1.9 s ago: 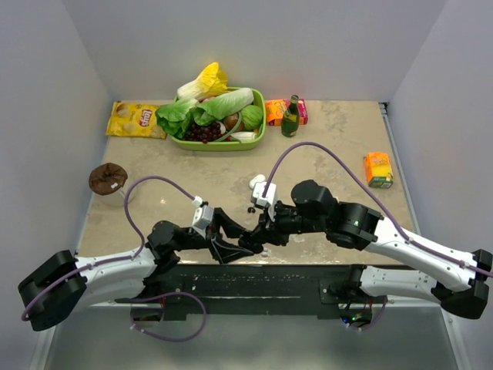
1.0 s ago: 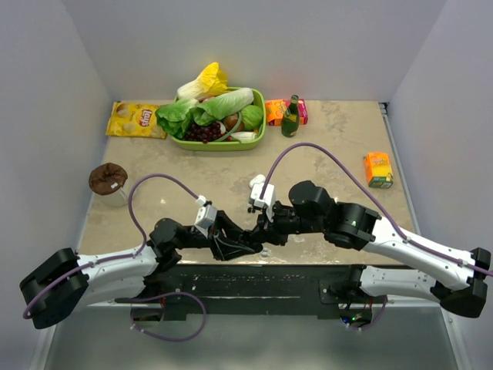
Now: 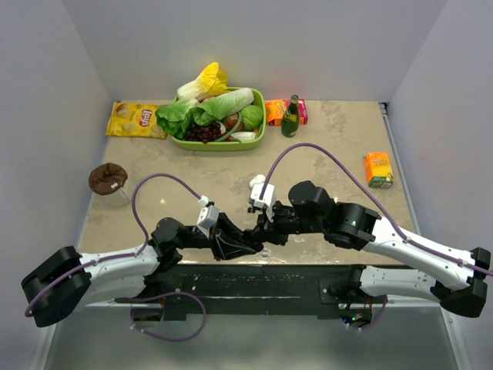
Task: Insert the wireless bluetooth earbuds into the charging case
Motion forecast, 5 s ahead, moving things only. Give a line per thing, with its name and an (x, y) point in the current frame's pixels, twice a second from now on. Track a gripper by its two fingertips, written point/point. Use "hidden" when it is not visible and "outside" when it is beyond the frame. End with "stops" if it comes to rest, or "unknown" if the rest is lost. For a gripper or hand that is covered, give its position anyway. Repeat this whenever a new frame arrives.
black charging case: (250, 242) (250, 241) (249, 242) (243, 238) (241, 236) stops
robot's left gripper: (257, 243)/(256, 250) (255, 244)/(254, 252) (252, 245)/(252, 252) (246, 241)/(246, 248) (243, 237)/(244, 245) stops
robot's right gripper: (252, 234)/(253, 231) (250, 239)/(253, 227) (252, 230)/(261, 208) (264, 214)/(271, 210) (261, 214)/(262, 214) (255, 213)/(255, 213) (256, 210)/(257, 210) (253, 204)/(258, 203) (246, 202)/(257, 198) (241, 209)/(250, 204) (240, 208)/(251, 202)

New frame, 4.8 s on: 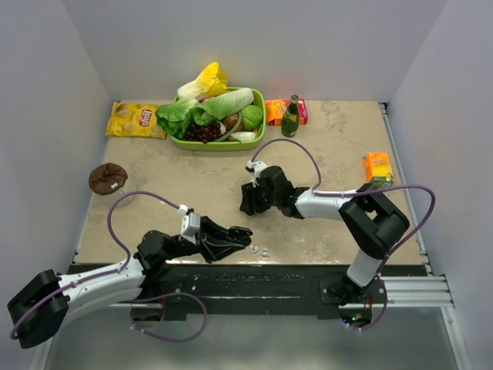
robot's right gripper: (240, 208)/(250, 203) (236, 205)/(246, 200) (236, 209)/(246, 203) (238, 209)/(247, 204) (242, 207)/(250, 203) (247, 204)/(253, 202) (255, 205)/(259, 203) stops

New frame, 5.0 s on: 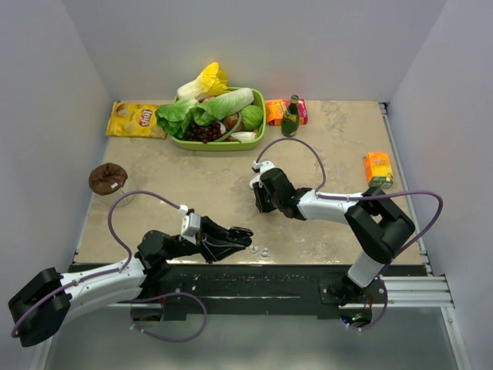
black charging case: (240, 235) (240, 235) (241, 236) (243, 240) stops
black earbud: hidden (259, 199) (265, 191) (259, 220) hidden hidden hidden hidden hidden hidden hidden
robot's left gripper: (244, 238)/(245, 245) (244, 238)/(245, 245) (244, 237)/(244, 245) (246, 243)/(246, 251) (249, 245)/(248, 253) (249, 246)/(249, 255) (250, 247)/(249, 256) (250, 247)/(249, 255) (250, 246)/(249, 254) stops
robot's right gripper: (257, 204)/(261, 202) (259, 201)/(259, 201) (271, 181)/(271, 181) (261, 226)/(261, 226) (249, 241)/(249, 240) (244, 243)/(244, 242) (243, 243)/(243, 243) (241, 244)/(241, 241) (248, 232)/(250, 225) (251, 222)/(252, 221) (244, 233)/(244, 232)

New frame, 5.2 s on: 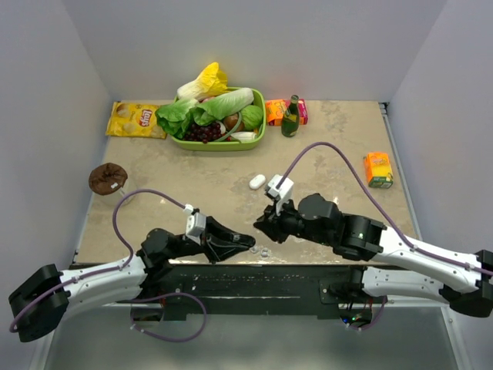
black charging case: (244, 240) (221, 189) stops
robot's left gripper: (248, 238)/(249, 246) (223, 189)/(228, 190) (228, 191)/(232, 190) (218, 185)/(234, 181) (188, 178)/(208, 171) (184, 196)/(203, 185) (209, 210)/(229, 209) (207, 212)/(227, 212) stops
robot's right gripper: (254, 223)/(256, 220) (262, 224)/(273, 215) (257, 227)/(268, 217) (259, 226)/(272, 216) (264, 220)/(280, 209) (262, 215)/(289, 204) (261, 219)/(287, 209) (263, 202)/(273, 200) (247, 192)/(247, 192) (253, 186)/(253, 186) (267, 183)/(267, 183)

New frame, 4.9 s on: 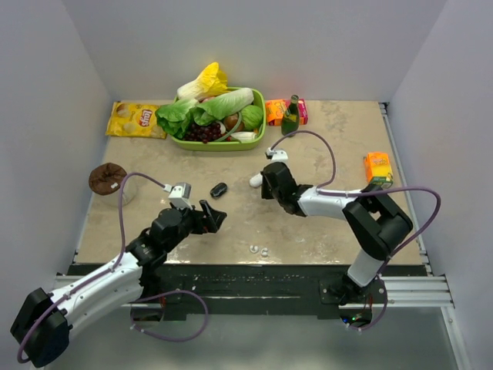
robot's right gripper: (264, 186)/(264, 186) (273, 167)/(273, 167) (272, 174)/(272, 174) (246, 161)/(253, 160) (245, 170)/(246, 170) (246, 174)/(247, 173) (255, 184)/(256, 184) (266, 192)/(269, 192) (270, 190)/(272, 190) (269, 189)/(271, 189) (265, 187)/(268, 186)

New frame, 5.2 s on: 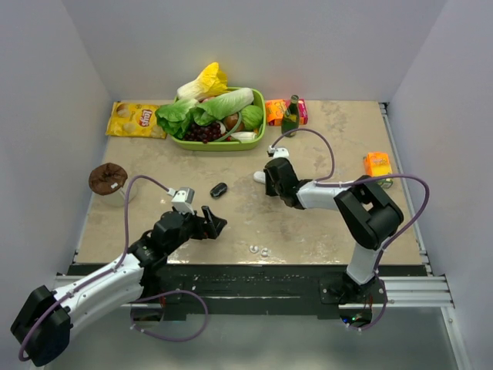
robot's left gripper: (205, 219)/(225, 221) (203, 218)/(225, 217) (228, 197)/(251, 199) (248, 181)/(272, 184) (246, 183)/(269, 187) (247, 178)/(270, 183) (248, 176)/(271, 180) (247, 176)/(270, 180) (234, 184)/(258, 187) (239, 183)/(263, 191) (240, 192)/(254, 196)
robot's right gripper: (267, 185)/(271, 185) (276, 202)/(289, 201) (282, 190)/(296, 187) (288, 193)/(303, 190) (291, 194)/(306, 190) stops

